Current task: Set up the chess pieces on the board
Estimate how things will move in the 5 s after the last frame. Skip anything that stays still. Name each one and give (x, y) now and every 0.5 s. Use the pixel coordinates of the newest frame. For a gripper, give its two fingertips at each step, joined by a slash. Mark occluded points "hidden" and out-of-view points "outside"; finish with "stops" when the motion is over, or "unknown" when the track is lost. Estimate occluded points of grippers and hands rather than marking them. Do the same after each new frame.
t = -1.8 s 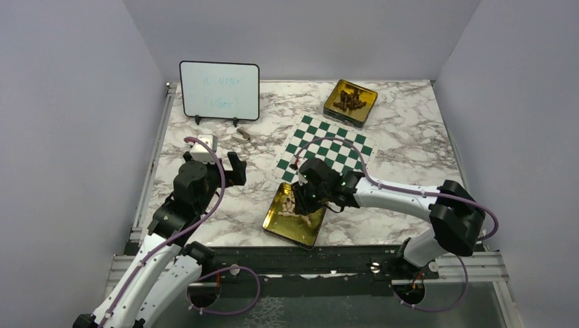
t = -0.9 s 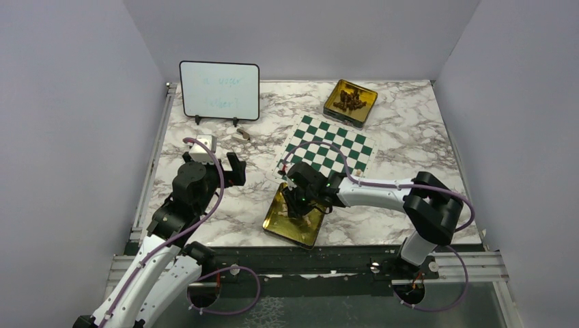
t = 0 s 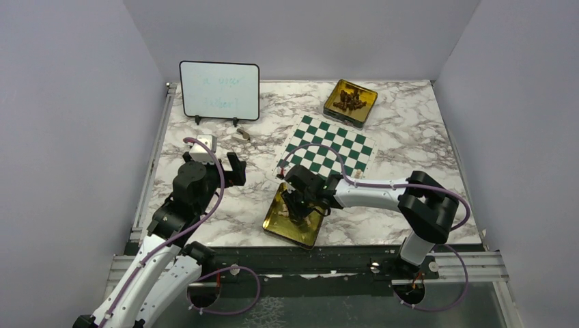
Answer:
light wooden chess piece: hidden hidden (294, 207) (293, 206) (292, 204) (290, 202) (289, 201) (288, 200) (289, 192) (274, 176) hidden
robot's left gripper: (217, 160)/(245, 161) (217, 160)/(245, 161) (218, 161)/(245, 162) (241, 169)/(262, 171) (257, 173)/(271, 175) (270, 180)/(279, 180) (280, 184)/(287, 183) (283, 186)/(287, 185) (285, 187)/(286, 187) (275, 170)/(276, 170) (268, 162)/(269, 162)
robot's right gripper: (290, 218)/(296, 213) (292, 217)/(295, 215) (293, 211)/(295, 209) (294, 205)/(296, 203) (294, 204)/(296, 202) (292, 200)/(294, 198) (292, 201)/(294, 199) (291, 201)/(293, 199) (293, 205)/(295, 203) (300, 212)/(303, 211) (298, 213)/(304, 211)

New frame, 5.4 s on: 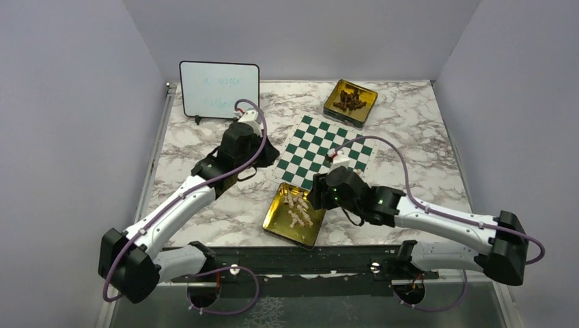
robot's left gripper: (277, 152)/(278, 152) (319, 151)/(320, 151) (349, 159)/(350, 159) (348, 166)/(349, 166) (346, 171)/(347, 171) (345, 173)/(346, 173) (344, 174)/(347, 175) (344, 172)/(349, 174) (335, 151)/(343, 153) (279, 136)/(296, 134) (243, 158)/(263, 159)
robot's right gripper: (308, 196)/(322, 193) (340, 175)/(363, 176) (361, 178)/(383, 182) (373, 178)/(392, 183) (374, 178)/(394, 183) (375, 179)/(395, 184) (374, 180)/(394, 185) (374, 180)/(394, 185) (367, 180)/(388, 184) (333, 191)/(347, 189) (306, 197)/(314, 195)

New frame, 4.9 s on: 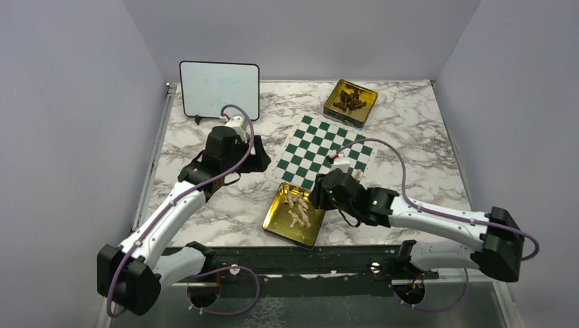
light wooden chess piece: (300, 199) hidden hidden hidden hidden hidden hidden (298, 194) (298, 192) (298, 191) (297, 186)
robot's left gripper: (249, 158)/(269, 158) (228, 153)/(250, 153) (227, 153)/(249, 153) (228, 154)/(249, 154) (238, 155)/(257, 159) (266, 168)/(277, 182) (276, 171)/(285, 177) (291, 183)/(296, 180) stops
robot's right gripper: (310, 196)/(318, 195) (297, 196)/(303, 194) (299, 200)/(304, 198) (301, 204)/(306, 202) (303, 200)/(306, 198) (298, 202)/(301, 199) (301, 200)/(304, 198) (301, 196)/(304, 194) stops

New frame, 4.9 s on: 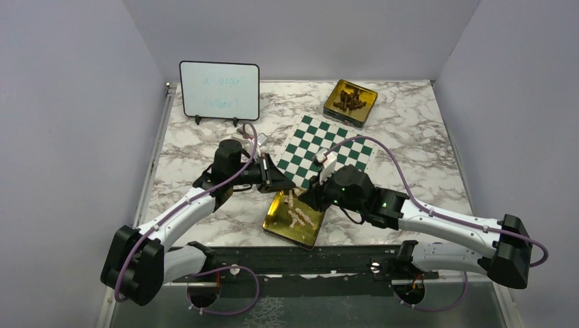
light wooden chess piece: (298, 190) (294, 171) hidden hidden hidden hidden hidden hidden hidden hidden hidden
robot's left gripper: (295, 185)/(295, 184) (290, 165)/(291, 165) (310, 149)/(311, 150) (337, 147)/(338, 147) (352, 153)/(353, 153) (351, 161)/(352, 161) (349, 163)/(350, 163) (347, 166)/(348, 166) (348, 167)/(348, 168) stops
robot's right gripper: (300, 196)/(302, 194) (313, 187)/(316, 186) (358, 157)/(361, 157) (387, 153)/(390, 155) stops

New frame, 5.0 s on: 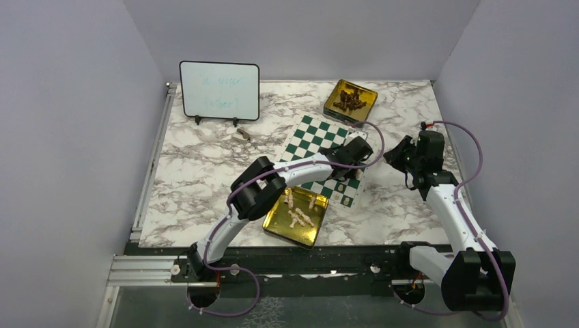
robot's left gripper: (344, 168)/(350, 171) (345, 143)/(356, 146) (317, 153)/(325, 159) (316, 156)/(318, 176) (315, 171)/(312, 192) (316, 174)/(313, 193) (317, 177)/(314, 191) (315, 182)/(314, 187) (312, 173)/(312, 178) (310, 162)/(312, 168) (311, 160)/(313, 165)
robot's right gripper: (386, 155)/(389, 156) (370, 155)/(373, 156) (359, 153)/(361, 153) (332, 166)/(334, 166) (323, 176)/(324, 176) (316, 181)/(317, 181) (313, 185)/(314, 184) (312, 185)/(313, 184) (314, 178)/(316, 177) (314, 166)/(316, 167) (315, 162)/(315, 162)

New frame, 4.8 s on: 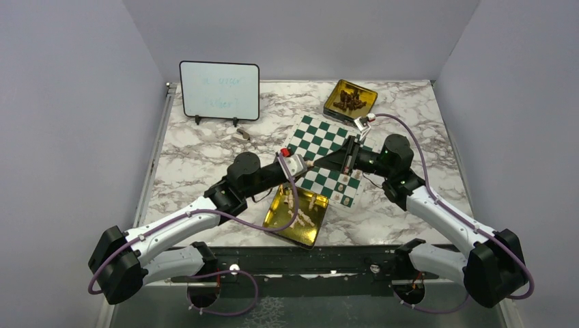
light wooden chess piece: (309, 163) (310, 161) (331, 143) hidden (367, 150) stops
robot's left gripper: (311, 160)/(314, 165) (305, 153)/(316, 173) (290, 152)/(307, 176) (263, 156)/(285, 169) (256, 162)/(280, 172) stops
robot's right gripper: (315, 162)/(315, 163) (316, 159)/(316, 160) (334, 142)/(335, 142) (356, 151)/(357, 151) (368, 147)/(369, 147) stops

